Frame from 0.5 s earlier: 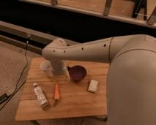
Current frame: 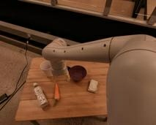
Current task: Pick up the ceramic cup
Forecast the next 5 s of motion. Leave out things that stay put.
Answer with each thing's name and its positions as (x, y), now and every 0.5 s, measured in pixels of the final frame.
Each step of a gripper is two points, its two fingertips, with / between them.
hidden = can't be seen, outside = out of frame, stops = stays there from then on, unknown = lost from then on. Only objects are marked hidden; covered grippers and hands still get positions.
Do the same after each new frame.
robot's right gripper: (54, 82)/(70, 81) (54, 82)/(70, 81) (54, 82)/(70, 81) (54, 82)/(70, 81) (54, 82)/(70, 81) (54, 82)/(70, 81) (54, 81)/(68, 78) (50, 76)/(64, 73) (46, 70)/(60, 67) (45, 70)/(58, 67) (46, 71)/(57, 68)

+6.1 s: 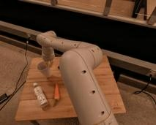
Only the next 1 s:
white cup: (44, 69) (43, 64) (44, 59)
robot's right gripper: (49, 68)/(50, 68) (48, 64)/(49, 64) (51, 59)/(52, 59)

